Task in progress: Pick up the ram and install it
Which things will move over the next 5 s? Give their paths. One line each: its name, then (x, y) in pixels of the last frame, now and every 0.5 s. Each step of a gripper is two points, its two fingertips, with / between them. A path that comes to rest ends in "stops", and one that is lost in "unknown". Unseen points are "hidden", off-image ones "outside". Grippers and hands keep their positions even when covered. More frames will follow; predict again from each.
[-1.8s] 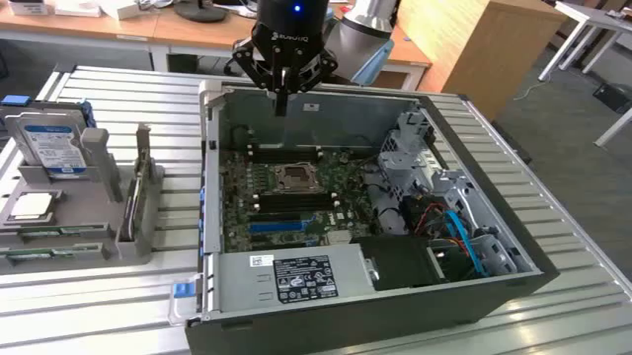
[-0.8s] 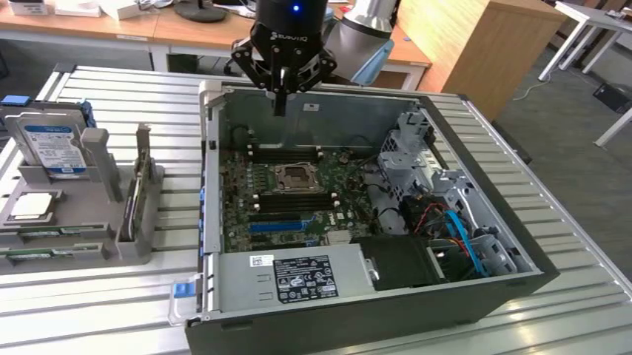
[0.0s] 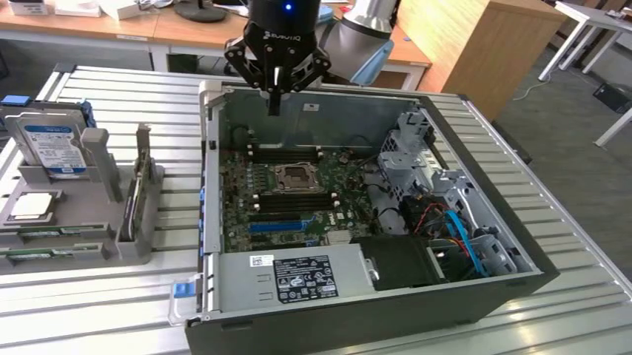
black two-finger gripper: (272, 114)/(275, 114) (264, 114)/(268, 114) (257, 114)/(261, 114) (249, 113)/(253, 113) (240, 113)/(244, 113) (232, 113)/(236, 113) (223, 113)/(227, 113) (215, 112)/(219, 112) (206, 112)/(210, 112) (195, 112)/(199, 112) (184, 111)/(189, 111)

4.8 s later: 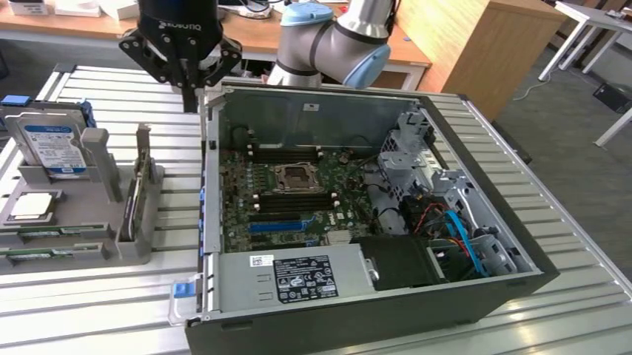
black two-finger gripper: (189, 111)/(193, 111) (178, 111)/(183, 111) (168, 111)/(173, 111) (157, 111)/(162, 111) (146, 110)/(151, 110) (135, 109)/(140, 109) (121, 108)/(126, 108) (108, 108)/(113, 108) (95, 108)/(100, 108) (82, 107)/(87, 107) (68, 107)/(73, 107)

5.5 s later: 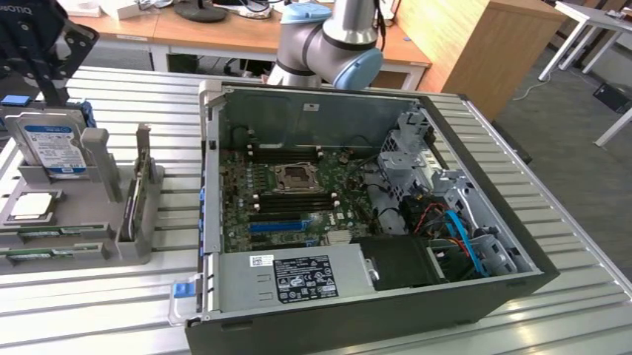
black two-finger gripper: (53, 106)/(58, 106) (43, 106)/(48, 106) (33, 105)/(38, 105) (25, 105)/(30, 105) (24, 105)/(29, 105) (23, 106)/(28, 106) (21, 109)/(26, 109) (18, 112)/(23, 112) (16, 116)/(21, 116) stops

